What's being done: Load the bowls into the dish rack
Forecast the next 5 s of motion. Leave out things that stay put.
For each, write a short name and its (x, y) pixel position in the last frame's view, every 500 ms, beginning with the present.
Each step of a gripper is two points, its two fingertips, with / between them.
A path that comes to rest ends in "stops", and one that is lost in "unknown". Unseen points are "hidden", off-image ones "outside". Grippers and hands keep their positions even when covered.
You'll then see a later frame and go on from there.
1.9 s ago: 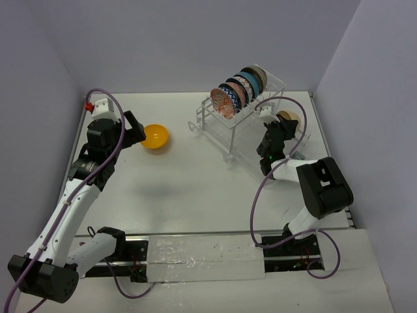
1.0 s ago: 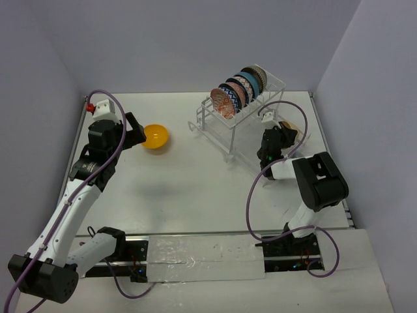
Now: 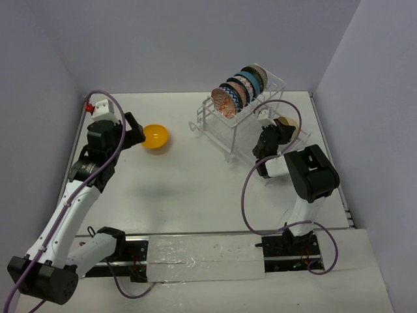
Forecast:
beige bowl: (286, 128) (286, 131) (288, 133) (290, 133) (285, 133) (283, 133) (280, 136) (279, 136) (277, 136) (269, 136) (269, 135)
white wire dish rack with patterned bowls: (249, 123) (249, 123) (249, 123) (248, 122) (246, 120) (245, 119) (244, 119) (244, 119) (244, 119) stops
robot's right gripper: (294, 126)/(294, 126) (293, 130)/(294, 130) (295, 130)/(295, 130) (296, 130)/(296, 130) (289, 130)/(290, 130) (285, 132)/(287, 131) (277, 136)/(280, 135) (276, 136)/(279, 134) (274, 136)/(277, 135) (263, 138)/(266, 136) (261, 142)/(266, 139)

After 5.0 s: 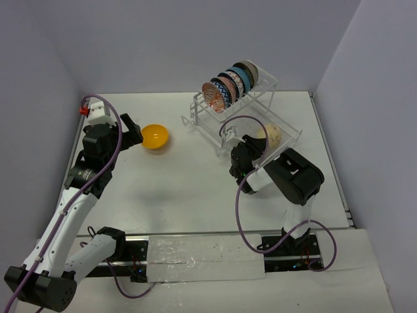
yellow bowl: (154, 136) (154, 136) (154, 136) (154, 136) (154, 136) (154, 136) (154, 136) (155, 135) (162, 133) (179, 132) (197, 146)
robot's left gripper: (115, 134)/(138, 126) (115, 133)/(138, 126) (115, 133)/(138, 126) (116, 134)/(139, 126) (120, 135)/(142, 128) (132, 147)/(153, 139) (133, 147)/(150, 138) (142, 145)/(146, 143) (144, 139)/(144, 139) (164, 132)/(164, 132) (185, 143)/(185, 143)
robot's right gripper: (261, 141)/(266, 139) (259, 143)/(265, 139) (255, 147)/(264, 141) (252, 150)/(262, 143) (254, 141)/(267, 136) (266, 123)/(287, 125) (267, 128)/(291, 131) (264, 129)/(288, 131) (256, 133)/(280, 132) (236, 134)/(257, 129) (214, 142)/(230, 136)

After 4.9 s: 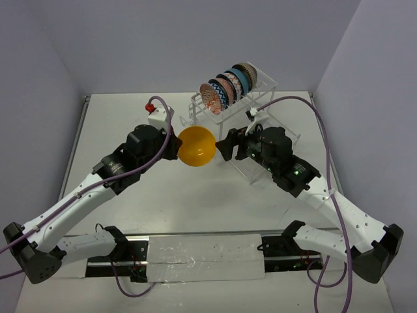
yellow bowl: (196, 146) (201, 147) (205, 148) (221, 144) (259, 142) (260, 137) (257, 135) (253, 138) (252, 139) (250, 140) (250, 142)
robot's left gripper: (181, 141)/(181, 141) (188, 143)/(189, 143) (191, 141)/(191, 141) (168, 131)/(193, 134) (128, 136)/(150, 129) (125, 142)/(147, 134) (124, 141)/(146, 134) (123, 141)/(145, 134) (121, 142)/(143, 134) (120, 141)/(141, 133) (117, 141)/(138, 133)
robot's right gripper: (217, 143)/(234, 137) (215, 141)/(224, 138) (217, 141)/(219, 141) (237, 138)/(238, 138) (272, 135)/(273, 135) (280, 128)/(281, 128) (266, 131)/(267, 131) (260, 132)/(260, 132) (258, 133)/(259, 132) (254, 137)/(256, 136) (251, 145)/(258, 140)

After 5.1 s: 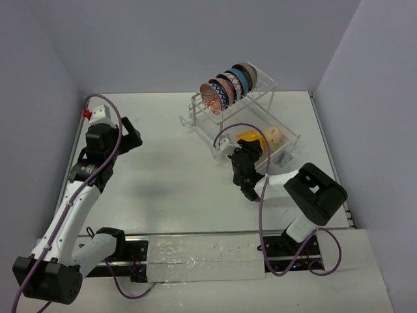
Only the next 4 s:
yellow bowl: (250, 142) (251, 143) (249, 145) (247, 148) (242, 152) stops
robot's left gripper: (117, 141)/(138, 133) (116, 141)/(138, 132) (116, 141)/(137, 132) (116, 141)/(137, 132) (116, 141)/(137, 132) (113, 138)/(134, 129) (90, 125)/(115, 114) (76, 124)/(103, 113) (72, 129)/(99, 118)
robot's right gripper: (251, 145)/(258, 140) (250, 148)/(261, 140) (245, 151)/(258, 140) (239, 154)/(253, 142) (235, 150)/(253, 138) (256, 120)/(283, 116) (297, 100)/(326, 109) (326, 122)/(354, 133) (325, 127)/(354, 137)

